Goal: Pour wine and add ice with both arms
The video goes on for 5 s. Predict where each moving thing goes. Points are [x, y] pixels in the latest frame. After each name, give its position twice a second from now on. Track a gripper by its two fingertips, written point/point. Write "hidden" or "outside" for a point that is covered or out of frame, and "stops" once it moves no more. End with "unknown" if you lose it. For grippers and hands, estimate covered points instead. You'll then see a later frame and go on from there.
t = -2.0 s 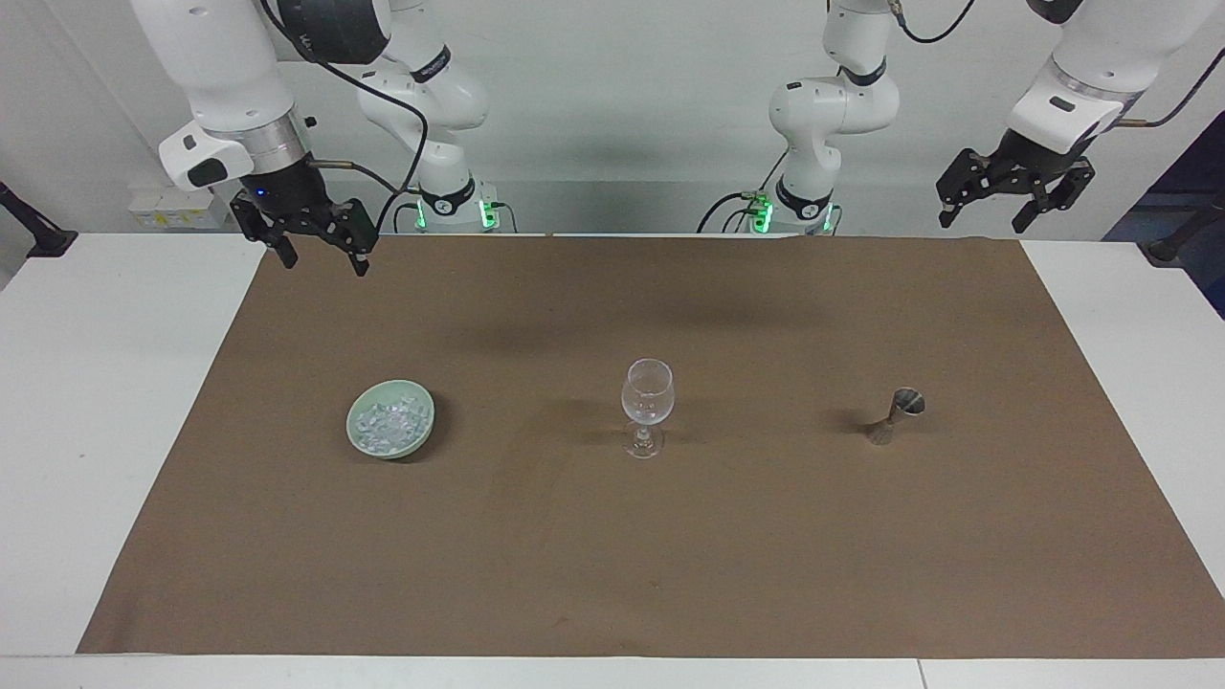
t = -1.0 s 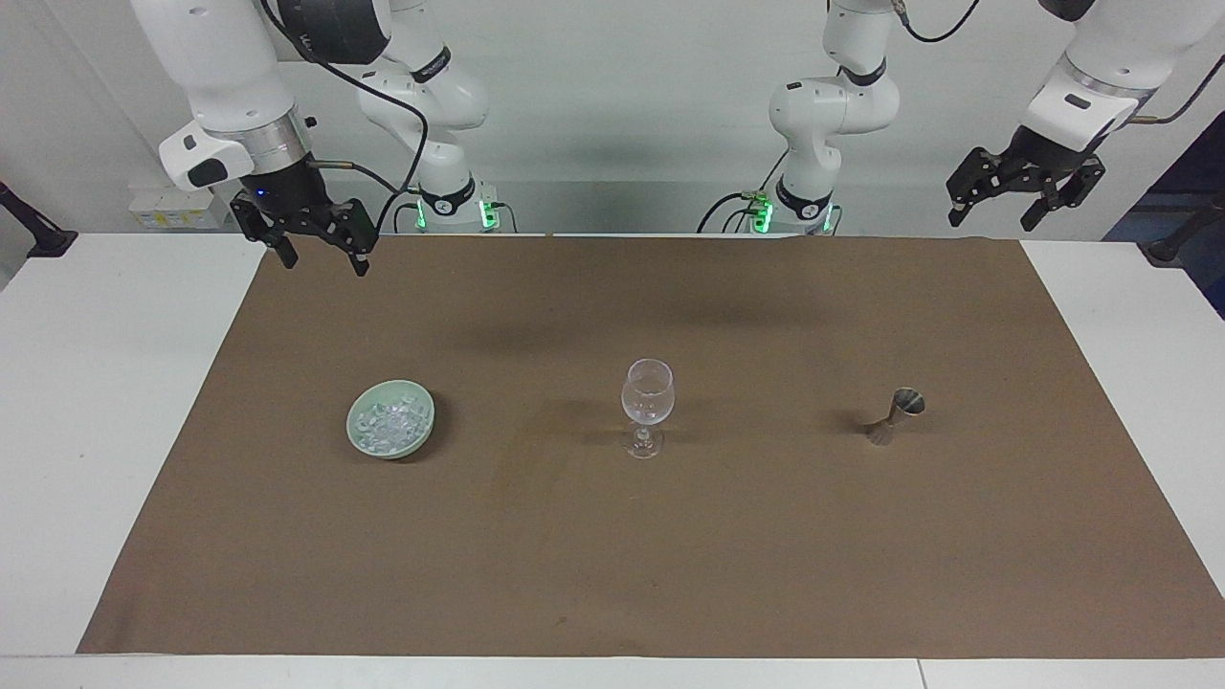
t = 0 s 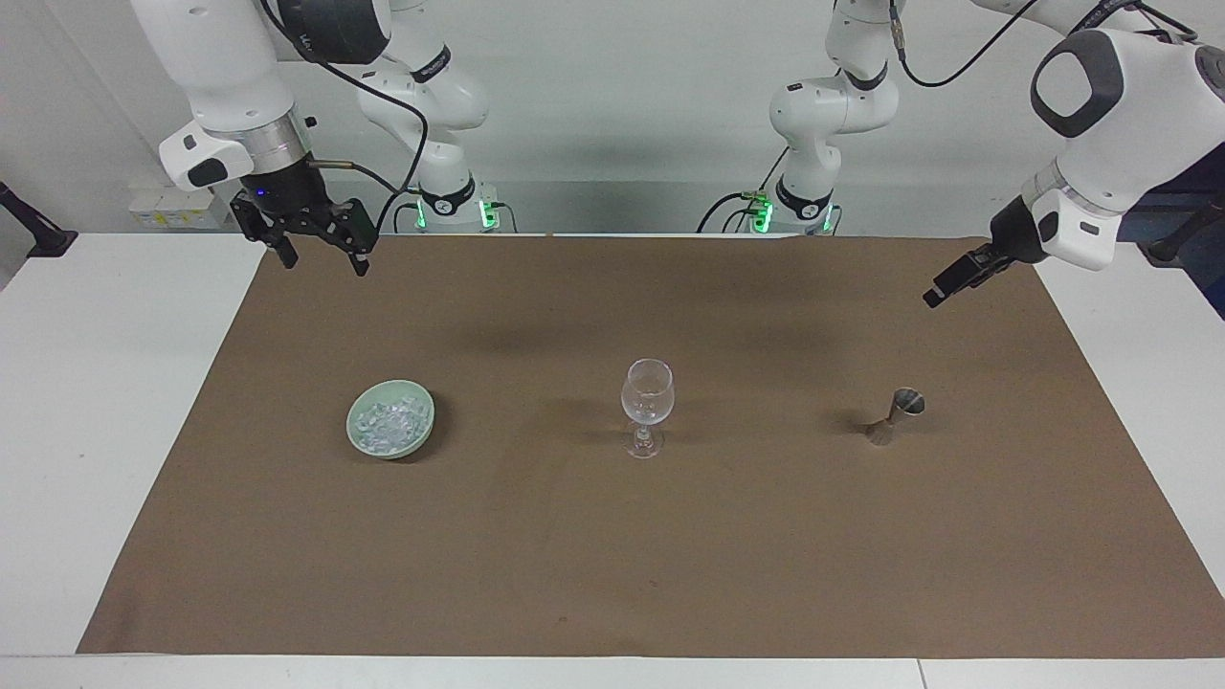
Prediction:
robot's left gripper: [932, 301]/[969, 283] [950, 336]/[962, 304] [959, 361]/[952, 323] [958, 371]/[946, 331] [961, 376]/[943, 334] [960, 375]/[945, 333] [961, 378]/[946, 336] [955, 397]/[936, 351] [959, 427]/[932, 380] [930, 446]/[901, 399] [918, 449]/[890, 402]

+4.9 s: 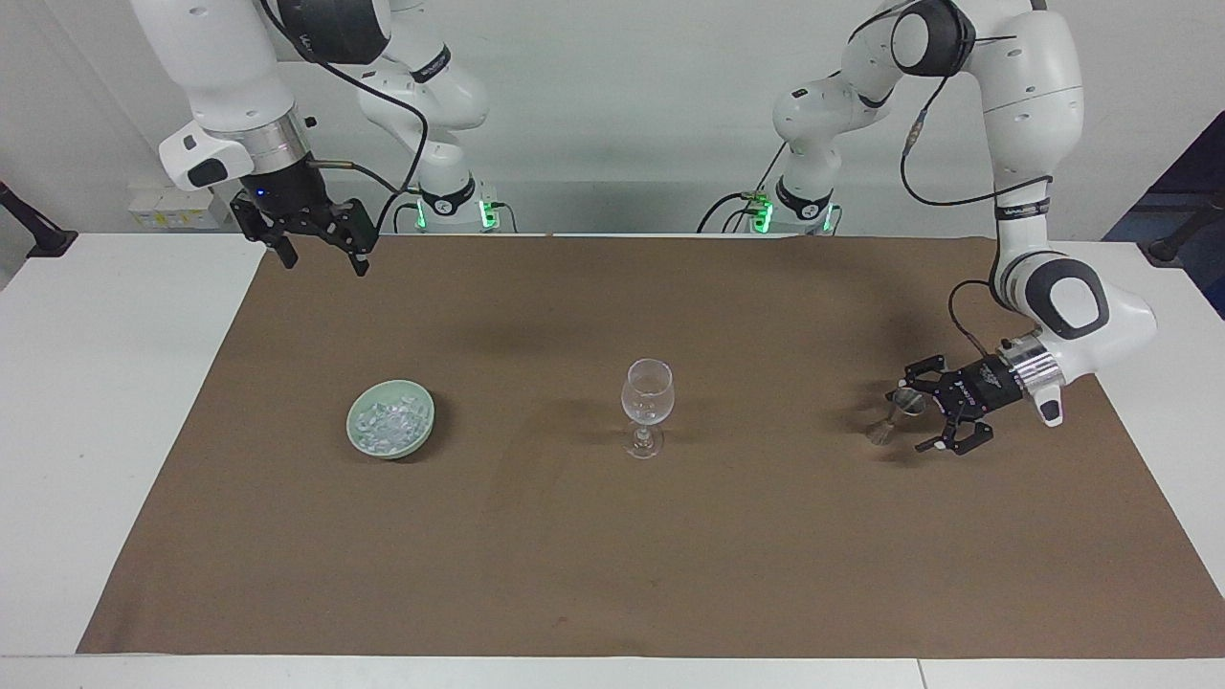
metal jigger: [896, 415] [896, 415] [896, 415] [896, 415] [896, 417] [897, 415] [891, 399] [880, 375] [824, 357] [788, 356] [741, 352]
robot's left gripper: [918, 449]/[890, 402] [912, 447]/[886, 403] [901, 443]/[881, 408] [894, 436]/[883, 416] [892, 431]/[885, 420] [893, 429]/[887, 418] [887, 417]/[880, 406] [878, 390]/[871, 378] [815, 371]/[810, 358] [779, 376]/[774, 362] [734, 369]/[730, 356]

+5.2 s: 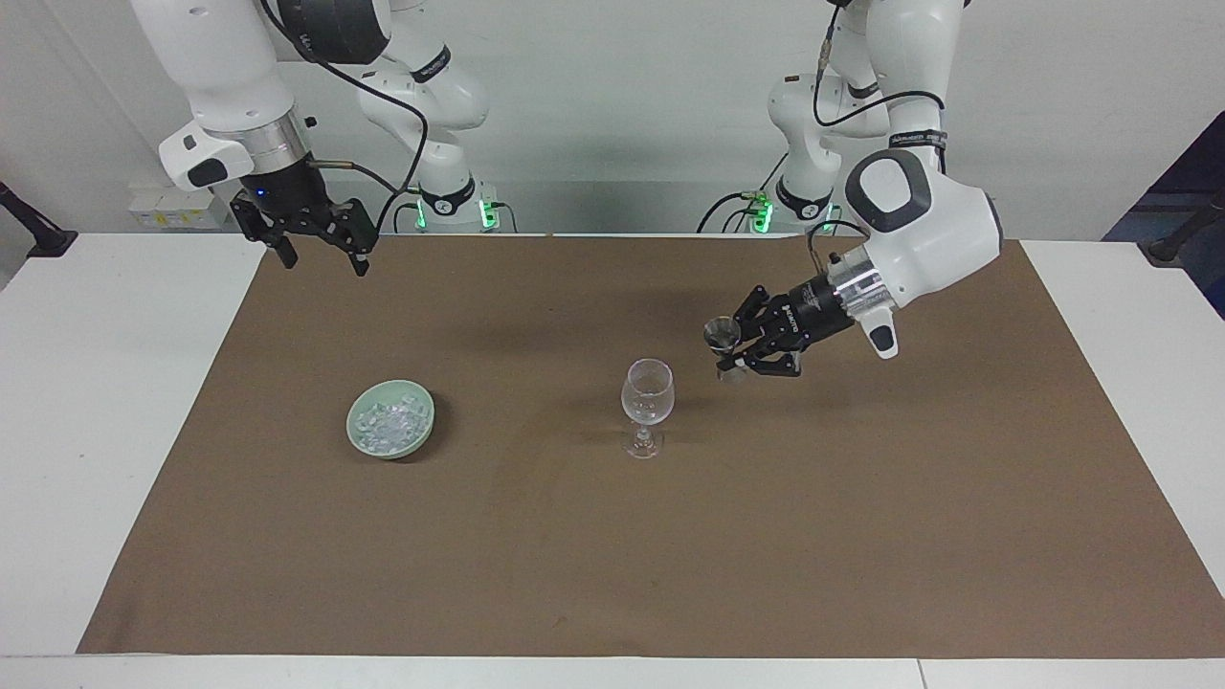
metal jigger: [725, 350] [720, 350] [712, 356] [705, 360] [698, 364] [695, 368] [693, 373] [693, 375] stops
robot's left gripper: [722, 367]/[717, 354] [716, 368]/[712, 355] [708, 374]/[703, 361] [702, 378]/[698, 366] [697, 381]/[693, 370] [692, 384]/[689, 373] [693, 389]/[690, 379] [691, 391]/[689, 381] [694, 394]/[692, 385] stops

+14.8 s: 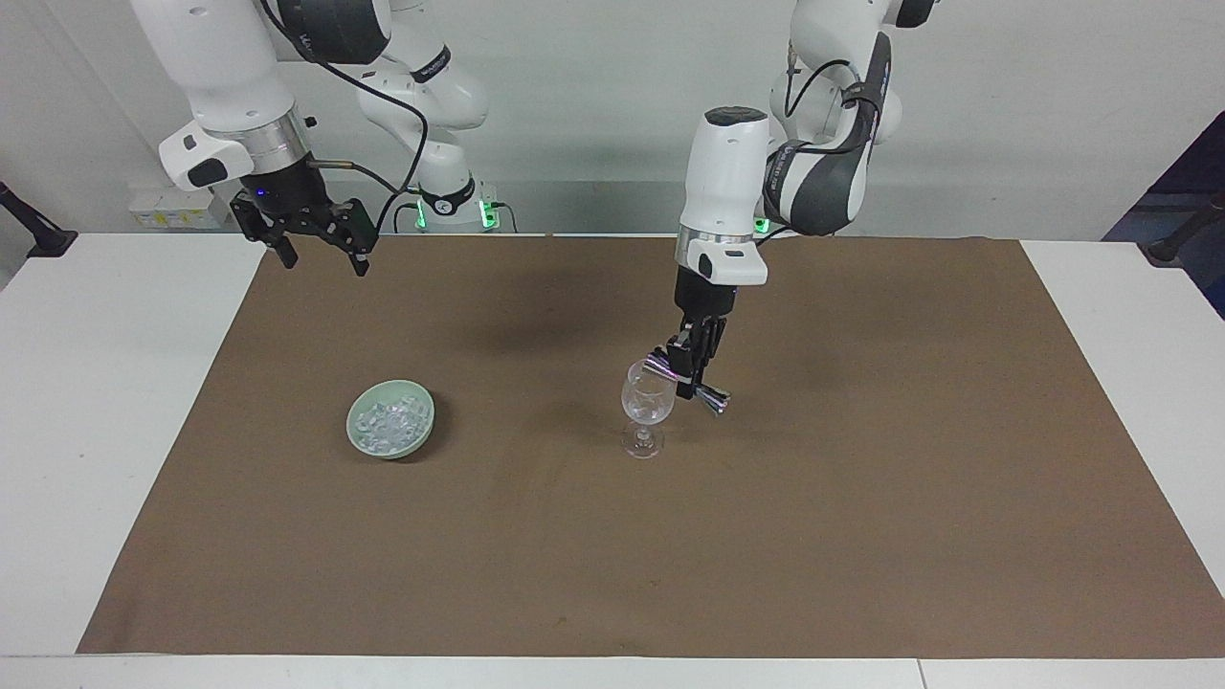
metal jigger: [685, 381] [685, 381] [688, 381] [689, 382] [689, 385] [694, 385] [701, 362] [733, 347] [805, 345] [857, 356] [897, 369]
robot's left gripper: [685, 397]/[691, 391] [685, 397]/[691, 391] [687, 397]/[693, 391] [690, 398]/[696, 393] [690, 401]/[696, 396] [694, 401]/[700, 395] [695, 377]/[699, 370] [729, 361]/[730, 351] [802, 361]/[799, 349] [856, 375]/[850, 362] [892, 390]/[883, 378]

